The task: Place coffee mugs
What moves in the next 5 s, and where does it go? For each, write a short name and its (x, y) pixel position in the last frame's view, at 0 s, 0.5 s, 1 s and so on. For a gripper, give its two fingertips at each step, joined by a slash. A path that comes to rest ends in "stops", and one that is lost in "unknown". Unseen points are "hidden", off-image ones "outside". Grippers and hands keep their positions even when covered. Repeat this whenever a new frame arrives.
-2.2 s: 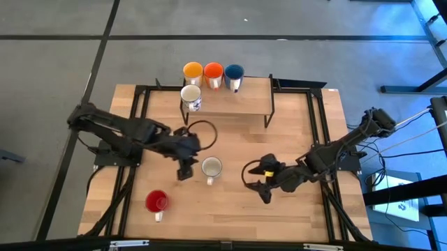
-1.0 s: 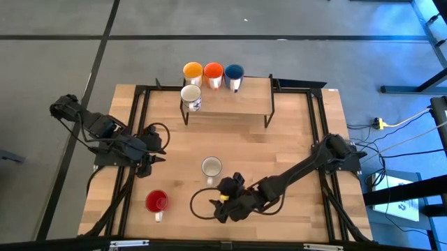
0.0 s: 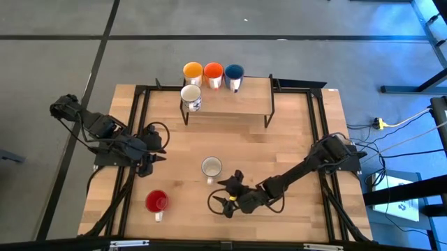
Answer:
white mug with dark pattern: (212, 169) (212, 169) (211, 167) (210, 163) (208, 164) (206, 164) (206, 147) (210, 119) (212, 108) (213, 100) (213, 99)
robot's right gripper: (213, 196)/(217, 183) (207, 194)/(211, 181) (204, 191)/(208, 178) (201, 186)/(205, 174) (198, 181)/(199, 176) (195, 185)/(195, 184) (198, 162)/(198, 162) (204, 133)/(204, 133) (208, 116)/(208, 116) stops

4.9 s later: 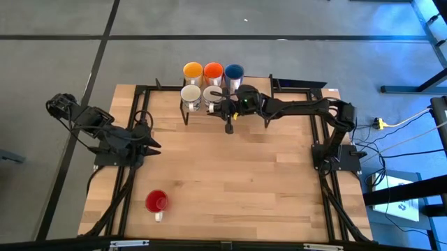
robot's left gripper: (161, 148)/(161, 153) (161, 148)/(161, 153) (161, 148)/(161, 153) (161, 148)/(161, 153) (161, 148)/(161, 153) (161, 148)/(161, 154) (163, 148)/(163, 154) (163, 170)/(161, 178) (162, 185)/(160, 194) (162, 187)/(160, 195) (165, 192)/(165, 193)
robot's right gripper: (207, 114)/(207, 114) (207, 113)/(207, 113) (208, 113)/(208, 111) (208, 115)/(209, 108) (212, 115)/(213, 108) (225, 116)/(226, 110) (216, 158)/(217, 150) (217, 190)/(219, 183) (219, 185)/(223, 179) (219, 186)/(223, 180) (224, 188)/(227, 180)

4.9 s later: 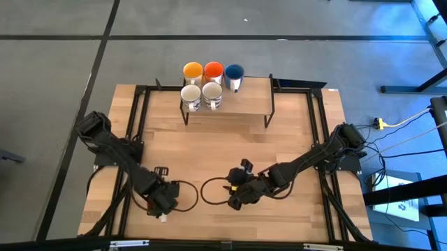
mug with red interior: (160, 205) (185, 191) (211, 173) (218, 168) (220, 171) (220, 171) (220, 171) (220, 171) (220, 171) (219, 170) (221, 157)
robot's left gripper: (163, 193)/(163, 194) (186, 181)/(186, 182) (214, 158)/(214, 158) (219, 159)/(219, 159) (222, 159)/(222, 162) (226, 156)/(225, 162) (207, 164)/(207, 170) (193, 174)/(195, 180) (192, 175)/(194, 181) (192, 175)/(193, 181) (186, 164)/(187, 170)
robot's right gripper: (223, 186)/(226, 179) (239, 196)/(241, 187) (259, 194)/(261, 187) (260, 194)/(263, 187) (261, 193)/(263, 186) (255, 193)/(257, 185) (237, 197)/(237, 184) (226, 196)/(227, 182) (217, 199)/(217, 186) (213, 192)/(213, 191) (214, 176)/(214, 175)

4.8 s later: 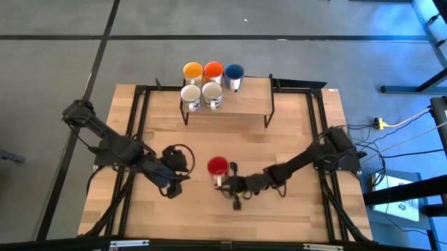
mug with red interior: (218, 169) (227, 138) (235, 107) (234, 99) (232, 98) stops
robot's left gripper: (189, 172)/(191, 178) (180, 152)/(180, 159) (173, 140)/(173, 147) (175, 135)/(175, 141) (175, 132)/(176, 138) (175, 132)/(176, 138) (175, 131)/(176, 138) (175, 131)/(176, 138) (176, 131)/(176, 138) (176, 130)/(177, 136) (168, 131)/(168, 131)
robot's right gripper: (214, 188)/(214, 188) (219, 153)/(219, 152) (229, 125)/(229, 124) (230, 114)/(230, 113) (227, 115)/(227, 114) (227, 114)/(227, 113) (227, 115)/(228, 112) (228, 117)/(229, 111) (233, 115)/(234, 108) (248, 115)/(250, 108) (255, 118)/(255, 114)

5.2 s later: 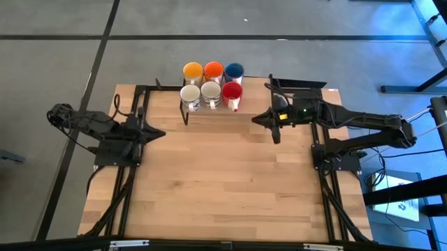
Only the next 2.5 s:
robot's left gripper: (167, 134)/(167, 134) (163, 138)/(163, 138) (163, 135)/(163, 136) (167, 144)/(166, 145) (166, 144)/(166, 145) (168, 151)/(167, 152)
robot's right gripper: (252, 121)/(252, 120) (249, 123)/(249, 123) (249, 131)/(249, 130) (252, 133)/(252, 133) (270, 131)/(270, 131) (277, 137)/(277, 136)

